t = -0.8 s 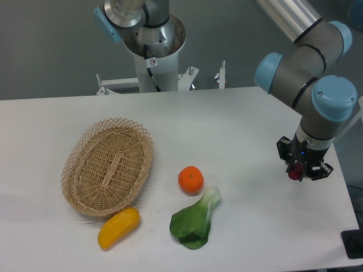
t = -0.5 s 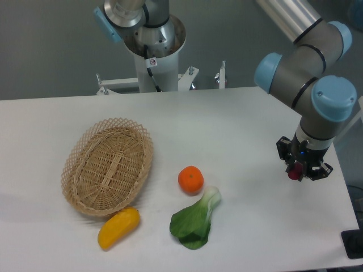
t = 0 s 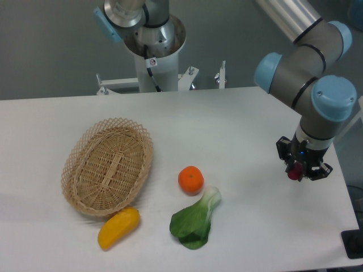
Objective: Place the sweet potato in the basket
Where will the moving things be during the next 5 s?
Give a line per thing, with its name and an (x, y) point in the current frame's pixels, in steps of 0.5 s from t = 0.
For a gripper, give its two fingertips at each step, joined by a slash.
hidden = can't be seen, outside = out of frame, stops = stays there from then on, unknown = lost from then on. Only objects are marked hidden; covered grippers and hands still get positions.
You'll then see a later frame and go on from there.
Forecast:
purple sweet potato: (298, 169) (269, 177) (240, 185) (185, 170) (157, 166) (129, 162) (112, 160) (111, 163) (111, 167) stops
gripper: (302, 177)/(291, 170) (284, 185)/(274, 178) (244, 194)/(234, 187) (174, 181)/(167, 173) (132, 172)/(127, 163) (109, 173)/(104, 165) (106, 173)/(100, 166) (109, 179)/(95, 161) (124, 180)/(105, 159) (163, 179)/(141, 159) (204, 169)/(182, 149)

